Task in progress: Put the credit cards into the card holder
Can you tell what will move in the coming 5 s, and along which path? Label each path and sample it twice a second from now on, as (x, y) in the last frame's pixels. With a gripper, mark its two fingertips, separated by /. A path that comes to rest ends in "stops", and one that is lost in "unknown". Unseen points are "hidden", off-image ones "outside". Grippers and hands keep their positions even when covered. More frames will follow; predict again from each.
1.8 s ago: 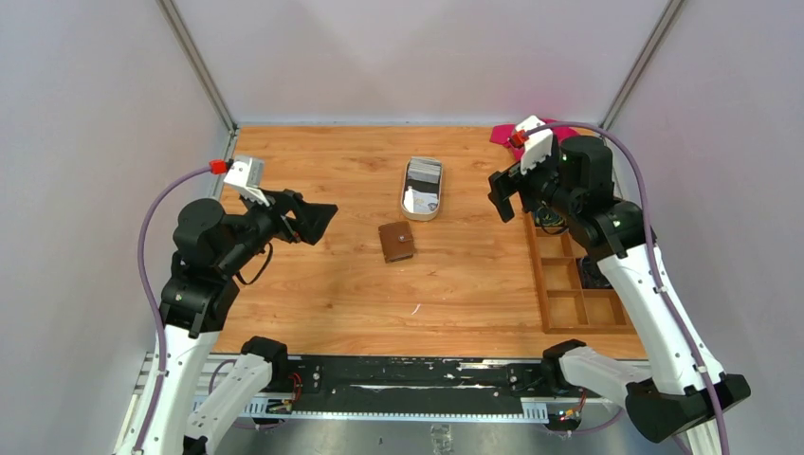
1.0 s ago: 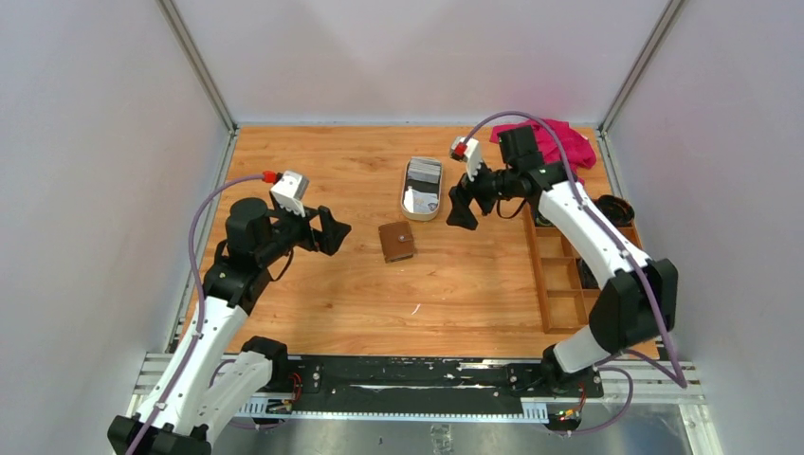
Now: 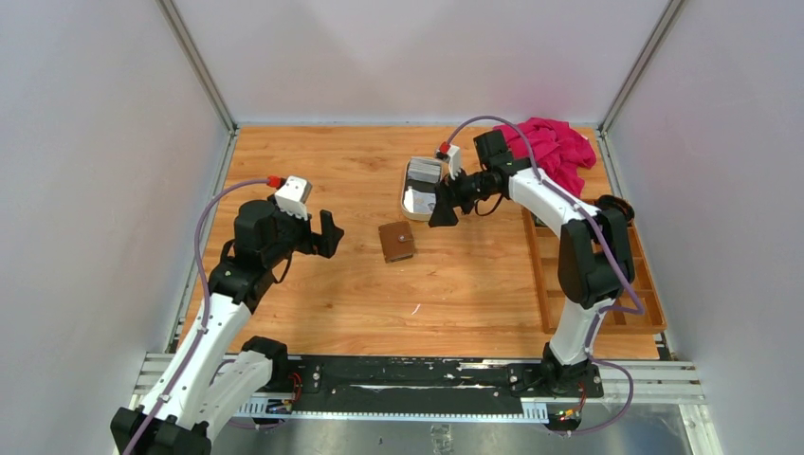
brown leather card holder: (397, 241) (397, 241) (397, 241) (397, 241) (397, 241) (400, 246) (411, 264) (423, 285) (425, 297) stops
robot's left gripper: (309, 219)/(343, 230) (309, 221)/(343, 231) (308, 221)/(342, 231) (308, 221)/(342, 231) (308, 221)/(342, 232) (308, 221)/(342, 232) (311, 222)/(344, 232) (360, 263)/(384, 265) (377, 278)/(398, 278) (385, 279)/(406, 288) (405, 277)/(417, 287)
robot's right gripper: (430, 223)/(442, 208) (420, 241)/(423, 218) (409, 248)/(404, 227) (405, 247)/(401, 230) (404, 245)/(401, 234) (403, 240)/(403, 239) (418, 263)/(418, 262) (431, 285)/(431, 284) (430, 293)/(430, 293) stops

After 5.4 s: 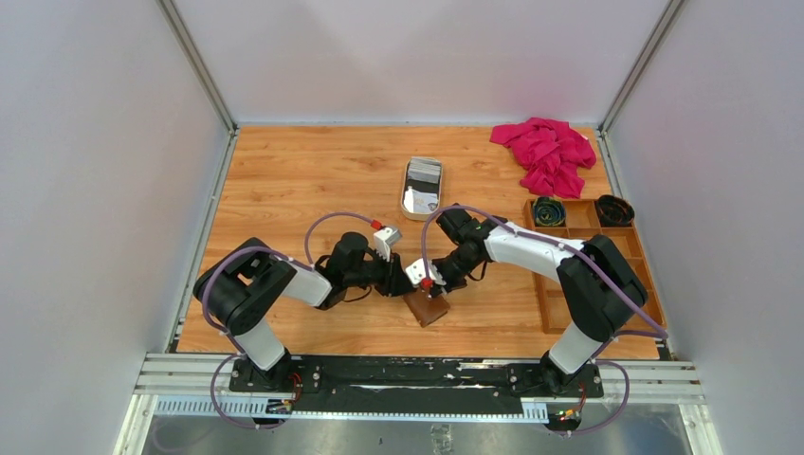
robot's left gripper: (414, 285)/(417, 287) (417, 284)/(417, 284) (414, 279)/(414, 279) (414, 280)/(414, 280) (414, 280)/(414, 280) (415, 272)/(417, 273) (395, 242)/(406, 249) (349, 237)/(374, 250) (379, 269)/(401, 279) (404, 281)/(437, 295) (409, 284)/(447, 293)
robot's right gripper: (431, 296)/(431, 295) (436, 294)/(436, 294) (446, 297)/(441, 288) (432, 302)/(423, 286) (436, 295)/(434, 290) (448, 288)/(447, 285) (450, 287)/(447, 274) (445, 266)/(443, 251) (456, 263)/(456, 249) (460, 259)/(461, 247) (465, 255)/(467, 244)

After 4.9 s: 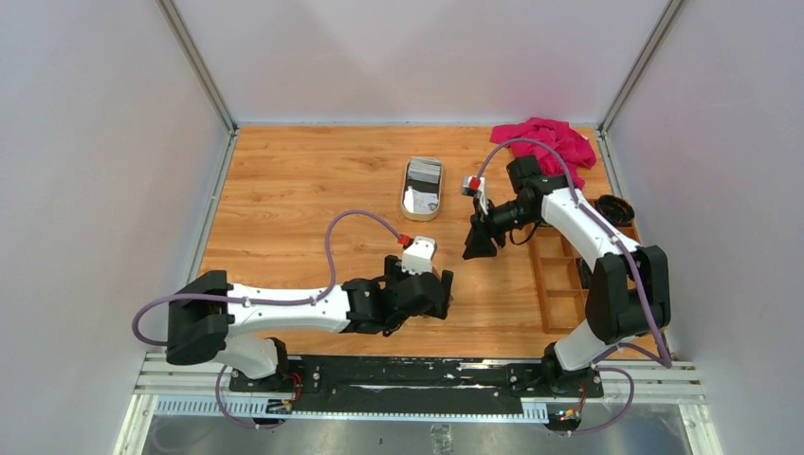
robot's left gripper: (410, 283)/(447, 293) (413, 283)/(451, 290) (425, 280)/(463, 287) (428, 288)/(460, 296) (431, 290)/(438, 292) (411, 287)/(412, 288) (378, 283)/(395, 287) (381, 290)/(398, 293) (382, 289)/(403, 294) (382, 291)/(415, 301) (389, 284)/(422, 292)
robot's right gripper: (464, 256)/(465, 245) (467, 255)/(469, 245) (468, 254)/(471, 244) (469, 254)/(472, 244) (469, 254)/(472, 244) (465, 255)/(468, 246) (425, 277)/(434, 265) (419, 285)/(430, 272) (426, 277)/(427, 277) (418, 273)/(419, 273) (416, 275)/(416, 275)

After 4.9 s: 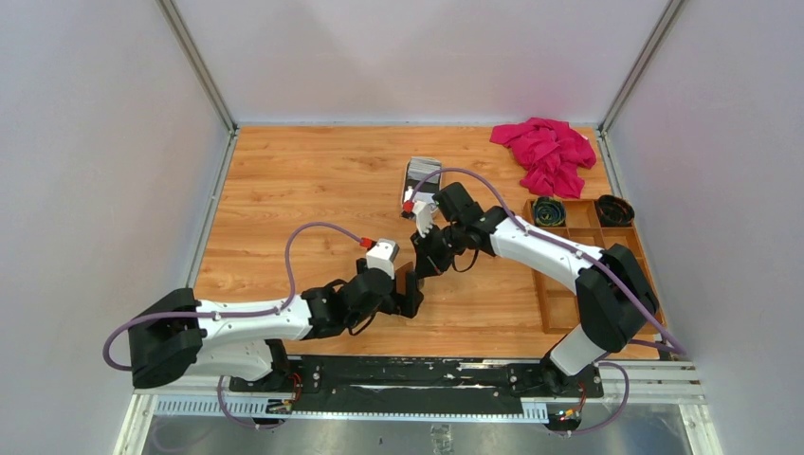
brown leather card holder: (408, 287) (407, 287) (404, 285) (404, 287) (405, 288) (406, 288) (408, 290) (410, 292) (415, 294) (425, 297) (427, 297)
robot's left gripper: (389, 284)/(422, 293) (392, 285)/(408, 288) (380, 288)/(382, 288) (380, 291)/(381, 291) (382, 292)/(383, 292) (382, 292)/(383, 292) (383, 293)/(384, 294) (388, 295)/(388, 295) (391, 296)/(391, 296) (402, 297)/(402, 297) (405, 298)/(405, 298)
robot's right gripper: (416, 275)/(416, 275) (419, 273)/(420, 273) (434, 273)/(434, 273) (441, 282)/(441, 282) (442, 283)/(442, 282) (443, 284)/(444, 281) (443, 284)/(447, 277) (451, 266)/(456, 255) (444, 251)/(447, 215) (441, 290)/(439, 258) (435, 290)/(433, 267)

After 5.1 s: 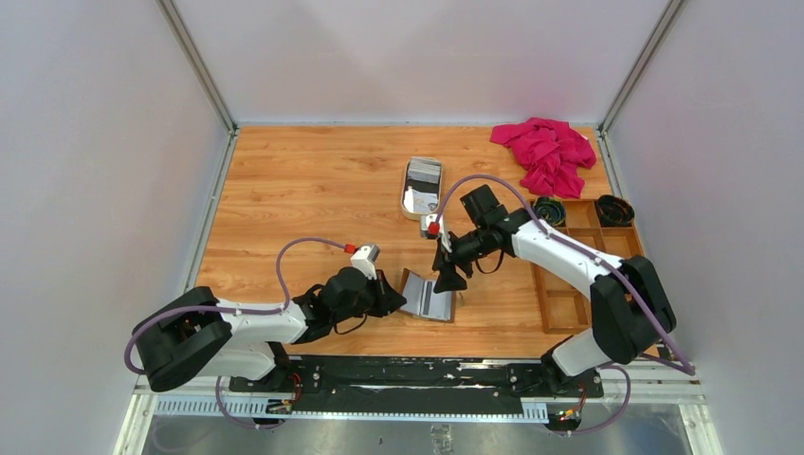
robot's left gripper: (405, 298)/(405, 298) (404, 299)/(404, 299) (403, 299)/(403, 299) (402, 299)/(402, 299) (401, 299)/(402, 299) (400, 299)/(402, 299) (391, 297)/(400, 297) (386, 291)/(393, 291) (396, 295)/(402, 296) stops
robot's right gripper: (434, 291)/(432, 271) (432, 289)/(432, 275) (431, 287)/(431, 273) (431, 287)/(431, 274) (426, 288)/(427, 280) (415, 295)/(416, 291) (411, 294)/(412, 291) stops

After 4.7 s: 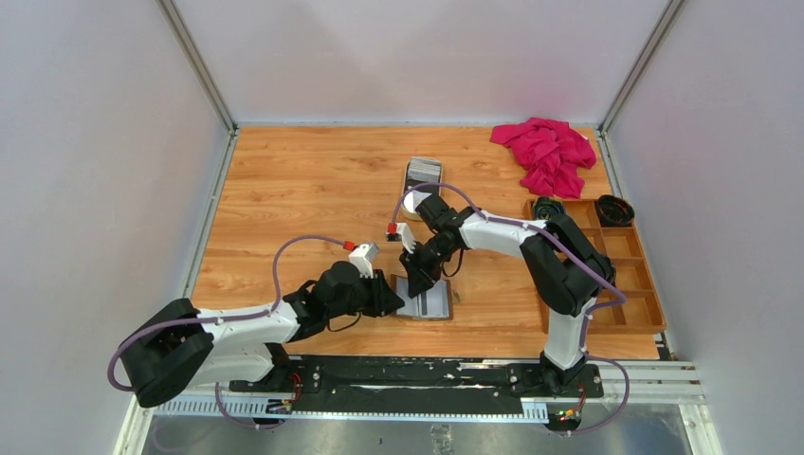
robot's left gripper: (399, 300)/(404, 301) (401, 298)/(406, 299) (403, 297)/(407, 298) (406, 295)/(409, 296) (401, 301)/(403, 302) (403, 294)/(410, 296) (400, 292)/(411, 294) (395, 292)/(409, 295) (399, 285)/(412, 289) (425, 289)/(438, 296) (415, 285)/(432, 295)
robot's right gripper: (409, 296)/(410, 293) (409, 297)/(410, 294) (409, 298)/(410, 294) (409, 297)/(409, 293) (414, 287)/(415, 283) (417, 289)/(417, 285) (417, 288)/(417, 284) (422, 288)/(422, 283) (424, 290)/(425, 285) (436, 284)/(437, 279) (456, 254)/(456, 247)

